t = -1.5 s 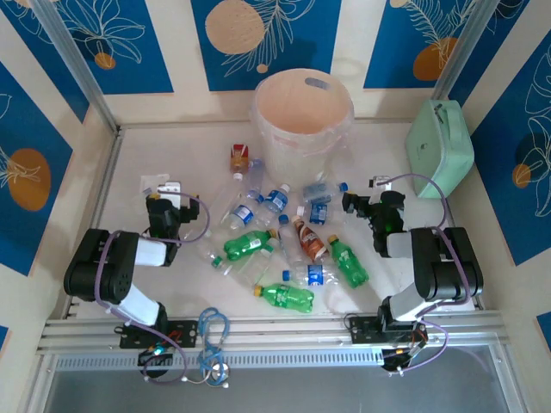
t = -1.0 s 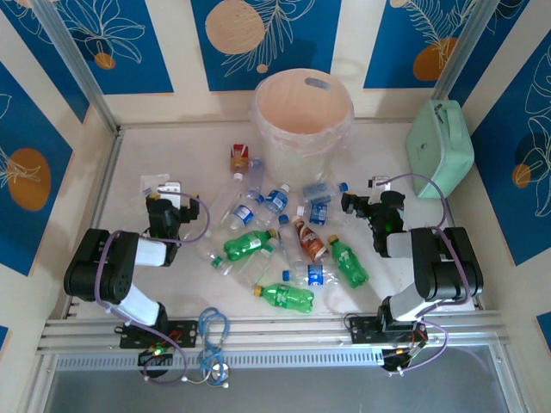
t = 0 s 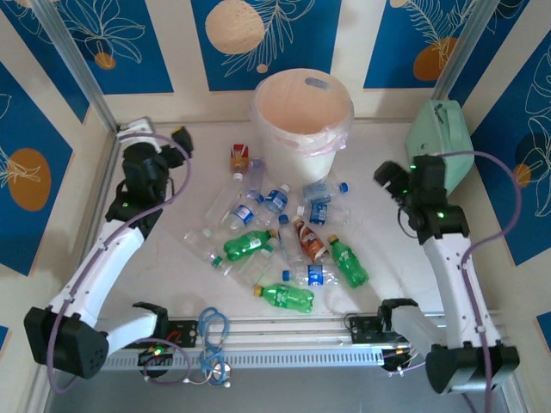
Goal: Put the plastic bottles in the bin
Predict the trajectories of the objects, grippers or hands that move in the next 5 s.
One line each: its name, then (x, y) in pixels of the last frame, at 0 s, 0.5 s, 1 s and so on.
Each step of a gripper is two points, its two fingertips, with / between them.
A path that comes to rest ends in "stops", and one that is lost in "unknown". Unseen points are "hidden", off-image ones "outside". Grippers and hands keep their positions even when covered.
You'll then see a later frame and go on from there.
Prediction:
green soda bottle: (348, 262) (348, 262) (348, 262) (348, 262) (351, 265) (353, 266) (352, 263) (350, 243) (334, 206) (316, 181) (310, 171)
robot's left gripper: (146, 140)/(180, 127) (202, 176)/(235, 172) (207, 188)/(239, 184) (213, 192)/(242, 188) (215, 195)/(243, 191) (219, 199)/(245, 194) (221, 199)/(245, 195) (227, 196)/(252, 191) (260, 180)/(281, 179) (295, 182)/(307, 193) (307, 191)/(317, 202)
robot's right gripper: (397, 169)/(420, 190) (354, 248)/(383, 254) (349, 249)/(378, 257) (344, 249)/(373, 255) (345, 250)/(373, 257) (350, 254)/(376, 262) (351, 252)/(371, 258) (352, 234)/(372, 242) (333, 179)/(348, 192) (317, 153)/(326, 169) (313, 141)/(319, 158)

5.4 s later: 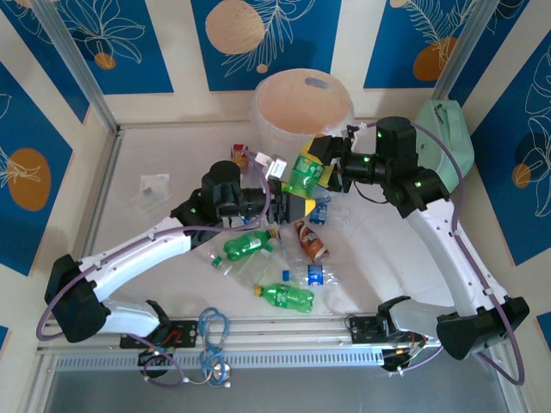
green soda bottle: (307, 171) (306, 169) (290, 98) (292, 89) hidden hidden hidden hidden hidden hidden hidden
robot's left gripper: (309, 191)/(317, 200) (306, 189)/(315, 197) (282, 128)/(300, 134) (289, 107)/(308, 109) (287, 113)/(314, 113) (243, 114)/(270, 114) (227, 184)/(250, 183) (240, 182)/(262, 182) (247, 180)/(266, 182) (247, 183)/(266, 185) (249, 184)/(263, 186)
robot's right gripper: (310, 144)/(315, 161) (311, 141)/(319, 164) (352, 168)/(366, 192) (355, 196)/(372, 220) (353, 206)/(371, 229) (351, 207)/(370, 229) (341, 213)/(362, 233) (338, 215)/(359, 235) stops

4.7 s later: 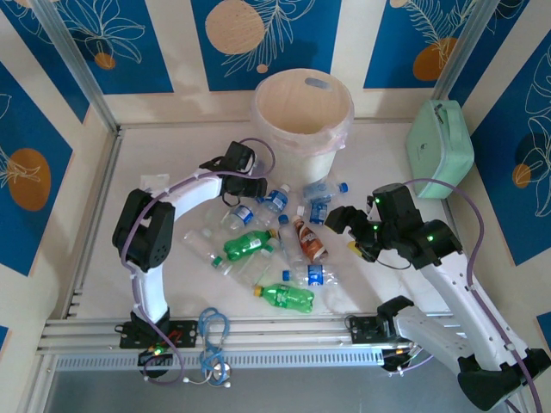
clear unlabelled bottle: (256, 182) (250, 180) (251, 176) (262, 169) (270, 185) (274, 189) (276, 189) (288, 169) (306, 135) (324, 101) (320, 97)
robot's left gripper: (248, 184)/(265, 186) (249, 185)/(262, 186) (233, 182)/(246, 184) (245, 183)/(255, 187) (261, 189)/(269, 194) (268, 192)/(275, 197) (270, 194)/(276, 198) (267, 192)/(279, 200) (233, 190)/(257, 197) (207, 193)/(236, 193) (204, 195)/(233, 194)
robot's right gripper: (336, 216)/(357, 236) (336, 216)/(357, 236) (335, 198)/(355, 218) (304, 150)/(324, 169) (289, 146)/(312, 164) (286, 145)/(306, 161) (287, 148)/(302, 161) (290, 146)/(304, 158) (320, 109)/(333, 123) (340, 68)/(354, 83) (333, 71)/(349, 86)

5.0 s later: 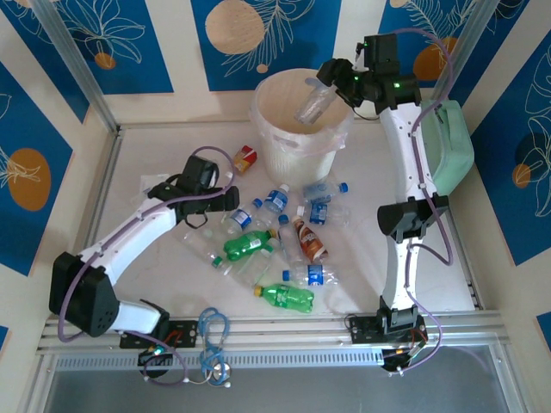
square clear bottle with white cap: (221, 206) (221, 206) (222, 206) (223, 206) (224, 205) (226, 195) (251, 195) (271, 198) (283, 196) (294, 194) (298, 188)
robot's left gripper: (204, 195)/(233, 194) (207, 197)/(235, 198) (209, 198)/(234, 199) (214, 198)/(235, 200) (217, 198)/(233, 200) (218, 186)/(233, 187) (244, 176)/(256, 178) (272, 186)/(282, 192) (274, 185)/(286, 192) (277, 183)/(290, 185) (293, 184)/(289, 177)
robot's right gripper: (333, 71)/(349, 85) (329, 74)/(352, 92) (313, 139)/(342, 150) (321, 189)/(347, 201) (316, 193)/(341, 206) (312, 181)/(338, 195) (293, 154)/(320, 167) (285, 153)/(310, 165) (290, 156)/(307, 164) (317, 152)/(328, 163) (321, 141)/(327, 149)

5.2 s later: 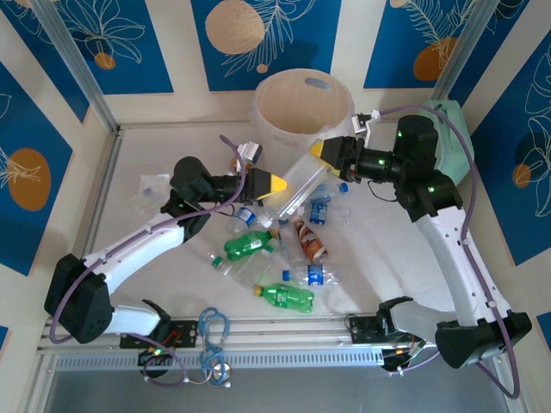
square clear bottle with white cap: (296, 188) (290, 192) (289, 149) (287, 106) (289, 81) (294, 82) (285, 101) (278, 110) hidden hidden hidden
white bin with plastic liner: (302, 127) (302, 127) (302, 127) (302, 127) (302, 127) (302, 127) (296, 127) (287, 134) (280, 140) stops
blue-label bottle with white cap: (273, 206) (273, 206) (273, 206) (273, 206) (273, 206) (273, 206) (272, 208) (270, 215) (268, 223) stops
dark green soda bottle: (248, 244) (248, 244) (248, 244) (248, 244) (248, 244) (248, 244) (248, 245) (249, 250) (250, 257) stops
square clear bottle with green cap: (254, 268) (254, 268) (254, 268) (254, 268) (254, 268) (254, 268) (254, 268) (250, 275) (247, 282) stops
robot's left gripper: (294, 188)/(289, 182) (294, 195)/(291, 191) (292, 192)/(290, 190) (279, 98)/(289, 100) (283, 82)/(298, 81) (286, 84)/(302, 86) (279, 106)/(295, 109) (273, 114)/(289, 118) (272, 126)/(289, 130) (271, 113)/(300, 119) (191, 102)/(223, 100)
robot's right gripper: (319, 140)/(325, 148) (308, 145)/(315, 154) (316, 139)/(331, 155) (351, 168)/(367, 189) (348, 200)/(363, 219) (352, 211)/(366, 230) stops

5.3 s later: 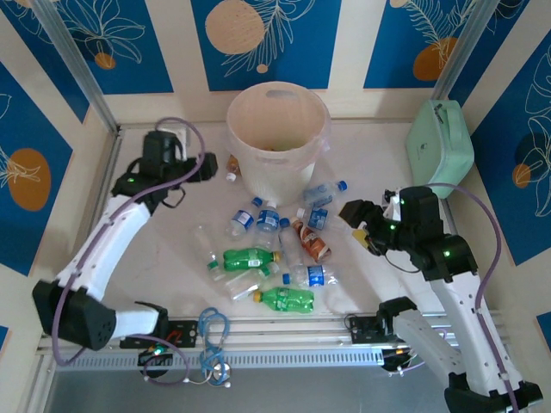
bottle with red and gold label: (234, 163) (234, 163) (234, 163) (235, 162) (236, 161) (236, 161) (235, 161) (233, 162) (231, 163) (199, 140) (214, 126)
robot's left gripper: (183, 160)/(211, 157) (210, 186)/(231, 185) (218, 181)/(237, 181) (223, 175)/(240, 174) (227, 178)/(238, 177) (224, 177)/(237, 177) (225, 172)/(239, 172) (229, 175)/(237, 175) (224, 179)/(230, 179) (192, 161)/(199, 160) (203, 151)/(210, 152)
robot's right gripper: (349, 206)/(364, 225) (346, 207)/(361, 225) (346, 209)/(361, 227) (347, 208)/(363, 227) (348, 208)/(363, 227) (349, 208)/(365, 227) (350, 209)/(365, 228) (348, 206)/(364, 225) (351, 202)/(366, 220) (336, 192)/(355, 207) (305, 156)/(329, 168)

